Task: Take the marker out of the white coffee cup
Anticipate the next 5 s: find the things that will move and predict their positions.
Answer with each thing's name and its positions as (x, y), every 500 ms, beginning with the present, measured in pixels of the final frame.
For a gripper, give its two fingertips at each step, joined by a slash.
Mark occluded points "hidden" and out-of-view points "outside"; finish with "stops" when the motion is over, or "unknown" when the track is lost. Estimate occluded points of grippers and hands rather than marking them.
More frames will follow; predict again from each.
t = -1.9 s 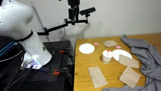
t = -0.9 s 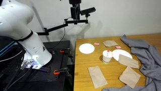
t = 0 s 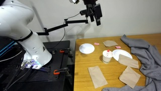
gripper: (99, 25)/(93, 22) (106, 34)/(98, 30) (107, 43)/(98, 38) (106, 46)/(97, 41) (106, 47)/(98, 42) (108, 49)/(99, 45) (111, 52)/(102, 48) (111, 52)/(102, 48) (110, 51)/(104, 49) (111, 52)/(106, 50) (111, 53)/(106, 51)

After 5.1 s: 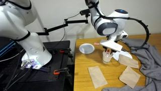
white marker with red dots and cap: (107, 56) (107, 56) (107, 55) (106, 49) (105, 44) (101, 45) (99, 48) (98, 55) (99, 62) (100, 68) (102, 74)
gripper: (111, 54)/(106, 52) (110, 54)/(107, 53) (109, 53)/(107, 53) (107, 48)/(105, 47) (108, 40)/(106, 39) (105, 38)/(103, 38) (104, 46)/(103, 44) (102, 54)/(101, 52) (104, 61)/(103, 59) (106, 68)/(104, 66) (108, 73)/(106, 71)

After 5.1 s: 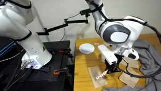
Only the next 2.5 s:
white marker with red dots and cap: (103, 74) (105, 77) (107, 80) (108, 81) stops
gripper: (108, 73)/(107, 71) (109, 77)/(108, 74) (113, 78)/(108, 72) (120, 74)/(111, 64) (120, 61)/(110, 53) (120, 46)/(109, 41)

